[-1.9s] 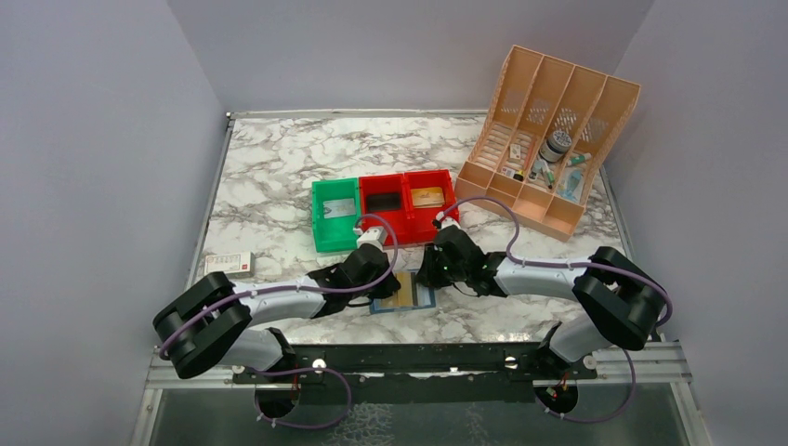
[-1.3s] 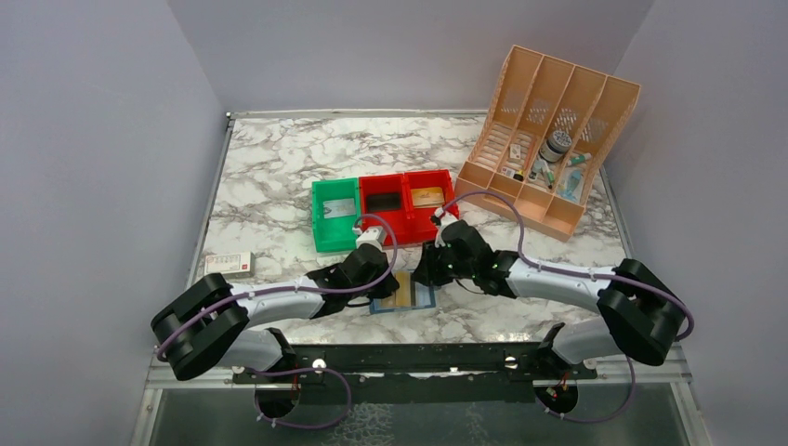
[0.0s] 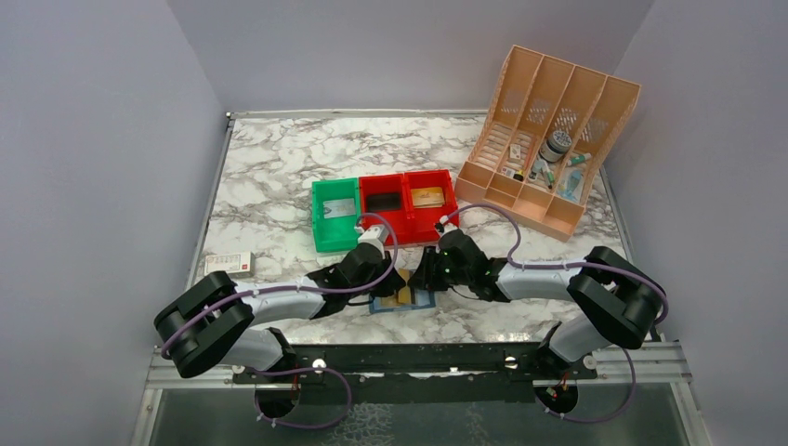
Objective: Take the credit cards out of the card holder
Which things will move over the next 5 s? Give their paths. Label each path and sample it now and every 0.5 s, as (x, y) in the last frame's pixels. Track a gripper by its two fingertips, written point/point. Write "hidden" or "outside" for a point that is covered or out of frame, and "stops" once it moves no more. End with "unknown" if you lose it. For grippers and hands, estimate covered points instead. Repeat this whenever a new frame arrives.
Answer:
gold card with black stripe: (403, 287) (399, 287) (395, 285) (394, 285) (394, 285) (393, 283) (387, 278) (380, 275) stops
robot's left gripper: (403, 282)/(405, 282) (402, 281)/(402, 281) (399, 280)/(399, 280) (397, 279)/(397, 279) (399, 280)/(401, 280) (402, 284)/(402, 284) (394, 276)/(394, 276) (384, 273)/(384, 273) stops
robot's right gripper: (409, 283)/(416, 283) (411, 280)/(417, 281) (413, 277)/(420, 276) (414, 281)/(420, 280) (406, 289)/(410, 288) (408, 285)/(412, 284) (413, 285)/(416, 284) (395, 283)/(398, 282) (413, 280)/(416, 279) (400, 282)/(404, 281) (404, 275)/(410, 273)

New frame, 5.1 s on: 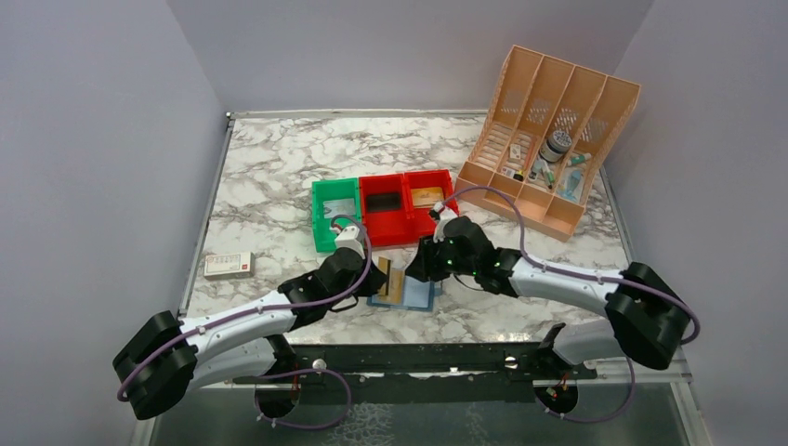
gold card with black stripe: (380, 276) (383, 254) (385, 233) (384, 229) (383, 236) (381, 243) (380, 250) stops
robot's left gripper: (386, 276)/(386, 276) (394, 274)/(394, 274) (391, 223)/(391, 223) (388, 231)/(388, 231) (384, 236)/(384, 236) (382, 244)/(382, 244) (382, 247)/(382, 247) (382, 249)/(382, 249) stops
robot's right gripper: (406, 272)/(414, 269) (425, 232)/(436, 232) (421, 216)/(434, 211) (407, 226)/(419, 221) (400, 236)/(403, 230) (403, 248)/(404, 245) (396, 258)/(397, 255) (394, 252)/(395, 251) stops

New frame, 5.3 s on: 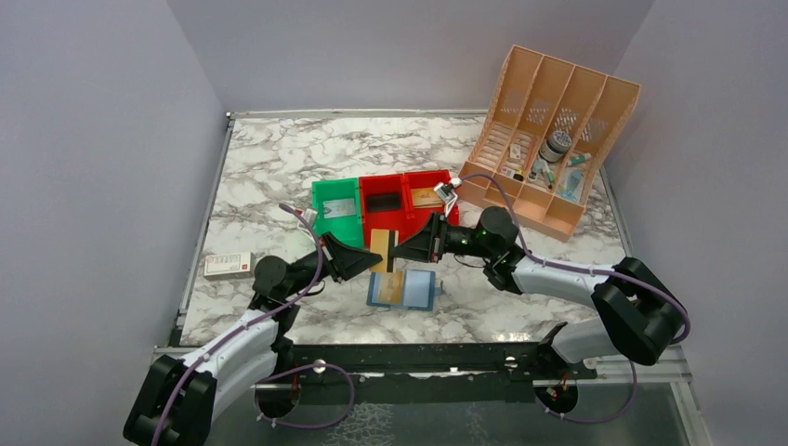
gold card with black stripe: (384, 250) (387, 251) (389, 251) (399, 245) (416, 232) (439, 196) (433, 191) hidden hidden hidden hidden
robot's left gripper: (381, 253)/(381, 253) (382, 255)/(382, 255) (384, 256)/(384, 256) (379, 255)/(388, 259) (362, 253)/(381, 253) (352, 262)/(376, 260) stops
robot's right gripper: (390, 253)/(391, 253) (387, 252)/(387, 252) (389, 252)/(389, 251) (397, 246)/(397, 245) (419, 232)/(420, 232) (438, 196)/(439, 195) (434, 191)/(435, 190) (429, 193)/(429, 191) (429, 191)/(429, 190) (426, 199)/(429, 190) (425, 203)/(431, 188)

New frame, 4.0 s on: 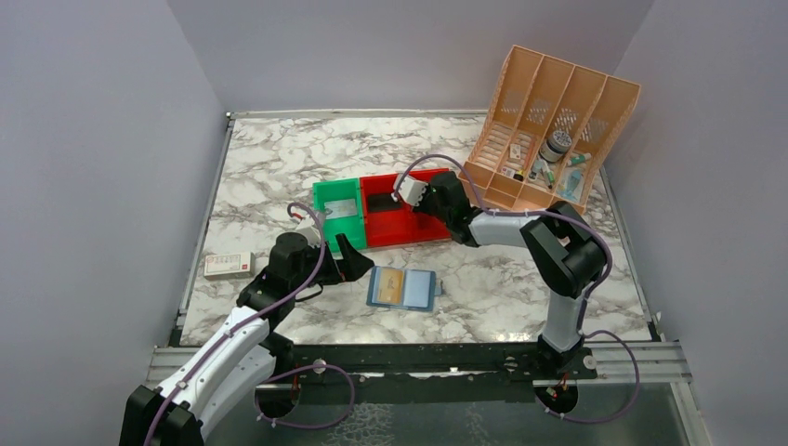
robot's left gripper: (347, 264)/(372, 262) (347, 264)/(372, 261) (347, 264)/(372, 261) (347, 264)/(372, 261) (348, 263)/(373, 261) (354, 264)/(375, 262) (357, 264)/(375, 263) (370, 274)/(385, 274) (377, 280)/(382, 280) stops
robot's right gripper: (429, 191)/(429, 190) (426, 199)/(429, 190) (425, 203)/(431, 188) (422, 204)/(429, 188) (423, 190)/(444, 177) (422, 251)/(436, 250) (408, 263)/(416, 264) (400, 279)/(407, 280) (399, 279)/(405, 280) stops

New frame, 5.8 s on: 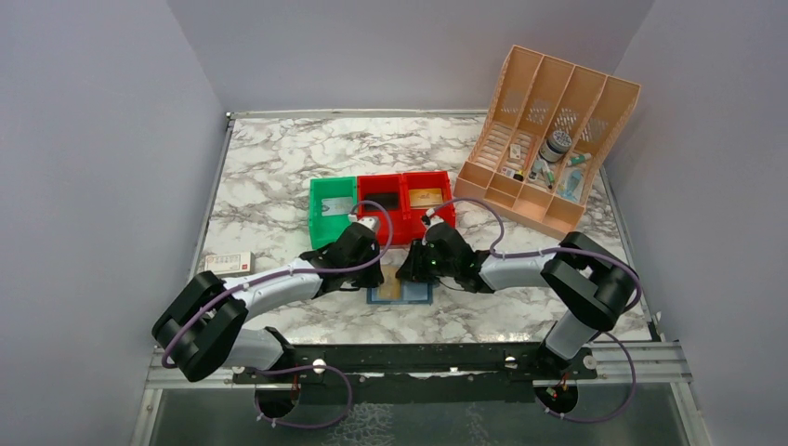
gold card: (389, 283) (389, 283) (389, 283) (394, 282) (398, 282) (400, 281) stops
robot's right gripper: (397, 275)/(401, 275) (401, 273)/(403, 273) (395, 280)/(400, 280) (400, 278)/(401, 278) (410, 272)/(411, 272) (406, 275)/(411, 275) (407, 276)/(408, 276) (411, 277)/(412, 277) (411, 277)/(413, 277) (414, 274)/(417, 274) (407, 282)/(411, 282)

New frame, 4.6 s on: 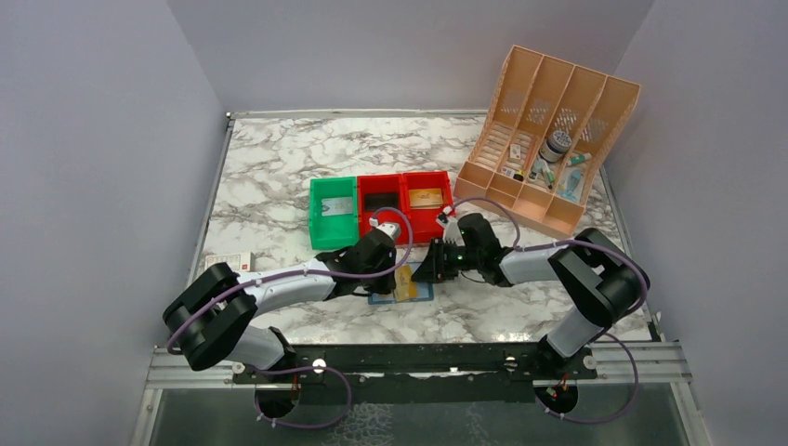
gold card: (405, 282) (404, 282) (403, 282) (404, 281) (405, 281) (404, 281) (416, 264) (426, 256) (445, 235) (470, 195) (456, 184)
robot's left gripper: (391, 284)/(394, 285) (391, 284)/(394, 285) (391, 284)/(394, 285) (391, 284)/(394, 285) (391, 284)/(394, 285) (392, 284)/(395, 285) (391, 284)/(395, 285) (384, 275)/(396, 278) (370, 268)/(397, 273) (358, 265)/(391, 268) (351, 265)/(384, 268)
robot's right gripper: (412, 278)/(416, 278) (407, 282)/(411, 282) (404, 282)/(407, 282) (408, 279)/(409, 279) (408, 280)/(410, 281) (407, 279)/(408, 280) (419, 263)/(420, 263) (428, 262)/(429, 261) (445, 236)/(446, 236) (477, 196)/(478, 196) (464, 180)/(465, 179)

